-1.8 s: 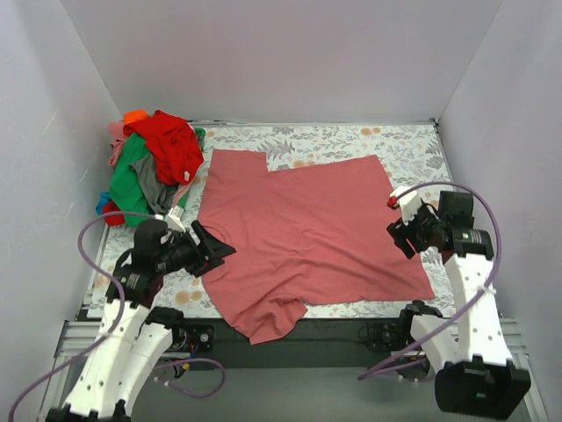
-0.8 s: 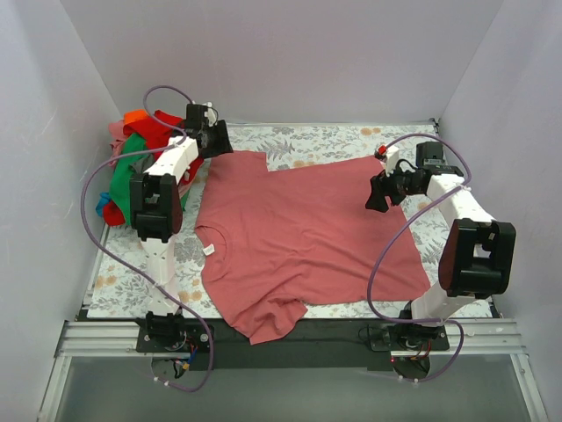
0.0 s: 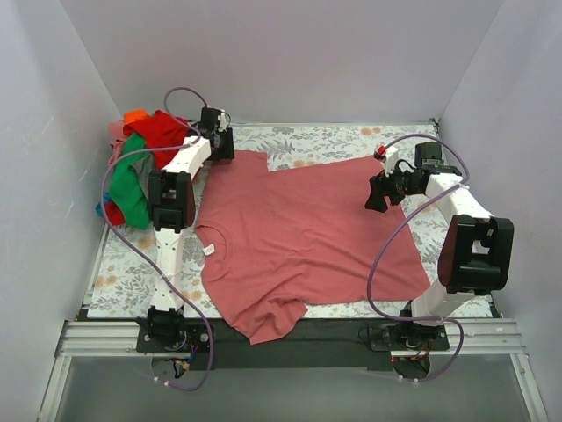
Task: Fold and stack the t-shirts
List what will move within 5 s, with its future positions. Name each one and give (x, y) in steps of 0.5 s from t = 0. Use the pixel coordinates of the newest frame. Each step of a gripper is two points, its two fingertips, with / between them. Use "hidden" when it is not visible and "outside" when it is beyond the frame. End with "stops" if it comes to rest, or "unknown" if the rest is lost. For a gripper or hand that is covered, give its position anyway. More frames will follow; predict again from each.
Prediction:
salmon-red t-shirt: (299, 236) (299, 236) (299, 236) (299, 236) (299, 236) (299, 236) (299, 236) (299, 236) (299, 236) (305, 236) (311, 236)
robot's left gripper: (220, 160)/(233, 158) (233, 162)/(245, 162) (220, 162)/(235, 160) (211, 146)/(229, 144) (200, 178)/(224, 173) (199, 180)/(223, 175) (199, 181)/(223, 176) (199, 181)/(223, 176) (199, 181)/(223, 176) (203, 179)/(226, 175) (232, 151)/(247, 147)
robot's right gripper: (365, 206)/(378, 195) (368, 207)/(381, 196) (369, 207)/(381, 197) (372, 191)/(386, 185) (381, 167)/(395, 162) (378, 156)/(392, 152) (370, 157)/(385, 152) (370, 155)/(382, 152) (374, 157)/(377, 157) (384, 159)/(384, 159) (404, 167)/(404, 167)

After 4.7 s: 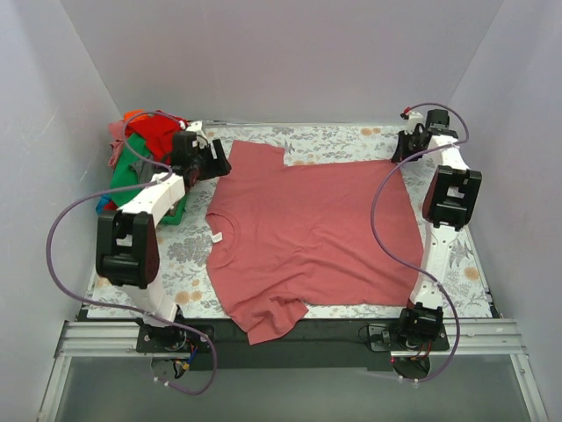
robot's left gripper: (211, 171)/(231, 167) (236, 153)/(251, 149) (244, 161)/(248, 160) (231, 194)/(238, 192) (224, 171)/(233, 168) (223, 165)/(232, 162) (219, 164)/(231, 161) (221, 161)/(231, 159) (226, 162)/(229, 161) (225, 164)/(234, 162) (223, 165)/(233, 163)
robot's right gripper: (393, 161)/(393, 161) (404, 170)/(404, 170) (401, 178)/(401, 178) (400, 187)/(400, 187) stops

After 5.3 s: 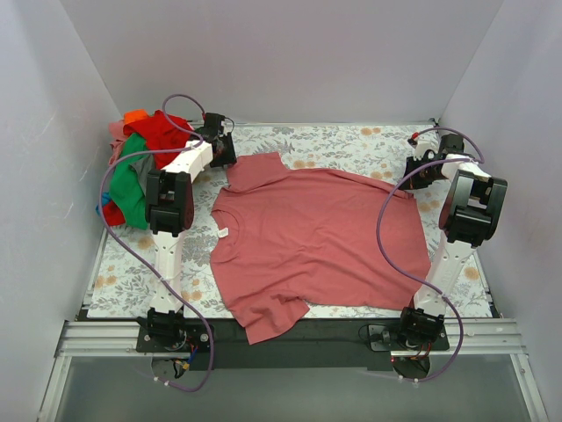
salmon-red t-shirt: (313, 241) (313, 241) (313, 241) (313, 241) (313, 238) (313, 231) (315, 210) (296, 130) (296, 165) (306, 205) (309, 195)
robot's left gripper: (222, 165)/(232, 163) (222, 160)/(232, 158) (221, 159)/(231, 157) (224, 163)/(229, 162) (228, 163)/(229, 162) (214, 143)/(216, 143) (190, 85)/(192, 85) (35, 14)/(38, 14) (71, 19)/(74, 18) (189, 92)/(191, 91) (204, 121)/(206, 121)
robot's right gripper: (399, 188)/(399, 188) (399, 188)/(399, 188) (399, 188)/(399, 188) (399, 188)/(399, 188) (397, 193)/(397, 193) (400, 208)/(400, 208) (453, 116)/(453, 116) (541, 55)/(541, 55) (526, 58)/(526, 58) (445, 138)/(445, 138) (429, 150)/(429, 150)

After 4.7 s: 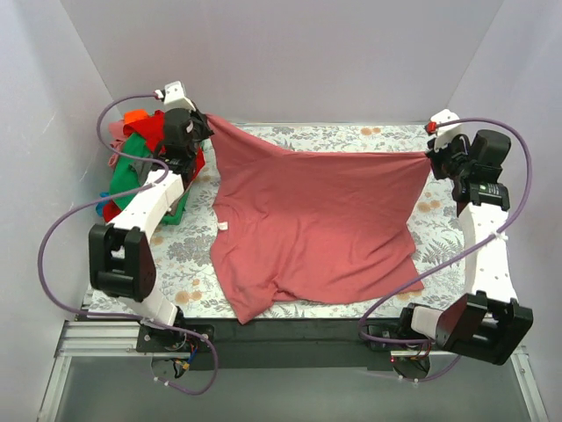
salmon-red t-shirt: (312, 223) (307, 170) (305, 152) (306, 190) (311, 228) (316, 226) (318, 221) stops
robot's left gripper: (202, 116)/(204, 116) (187, 88)/(189, 87) (58, 41)/(60, 40) (22, 35)/(25, 35) (177, 80)/(179, 79) (220, 124)/(222, 124) (225, 122)/(226, 121) (227, 118)/(229, 117) (229, 117)/(231, 117) (231, 118)/(232, 118) (232, 133)/(233, 132)
robot's right gripper: (431, 153)/(431, 153) (448, 115)/(448, 115) (554, 61)/(554, 61) outside (456, 123)/(456, 123) (429, 153)/(429, 153) (424, 156)/(424, 156) (419, 156)/(419, 156) (423, 142)/(423, 142) (414, 136)/(414, 136) (407, 153)/(407, 153)

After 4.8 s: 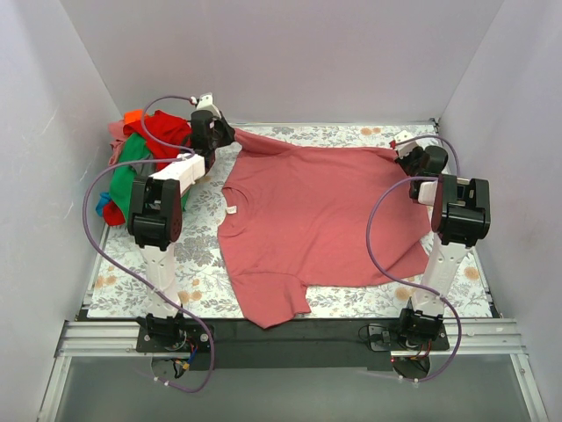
salmon-red t-shirt: (320, 219) (320, 220) (320, 221) (320, 224) (320, 228) (320, 230) stops
robot's left gripper: (232, 131)/(234, 130) (229, 130)/(231, 130) (228, 140)/(230, 140) (227, 148)/(229, 147) (227, 155)/(229, 154) (227, 160)/(229, 159) (227, 169)/(229, 169) (228, 176)/(229, 176) (230, 185)/(231, 184) (231, 194)/(232, 194) (234, 203)/(235, 202)
robot's right gripper: (407, 153)/(407, 153) (410, 150)/(410, 150) (416, 156)/(416, 156) (416, 164)/(416, 164) (418, 168)/(418, 168) (418, 172)/(418, 172) (418, 174)/(418, 174) (417, 179)/(422, 176) (417, 190)/(440, 179) (394, 210)/(412, 198) (391, 216)/(408, 203)

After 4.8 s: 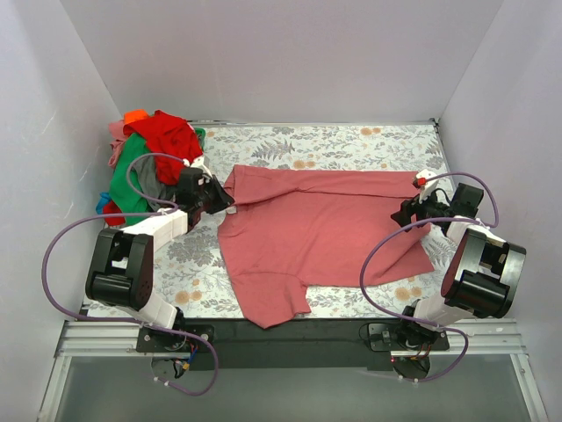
robot's left gripper: (233, 200)/(234, 200) (217, 206)/(239, 199) (250, 185)/(266, 182) (259, 196)/(272, 195) (266, 202)/(270, 201) (271, 211)/(274, 211) (268, 210)/(272, 211) (269, 210)/(271, 210) (276, 219)/(280, 221) (271, 198)/(289, 207) (270, 198)/(288, 203)
robot's right gripper: (392, 215)/(408, 202) (391, 217)/(407, 204) (390, 217)/(405, 205) (389, 221)/(402, 210) stops

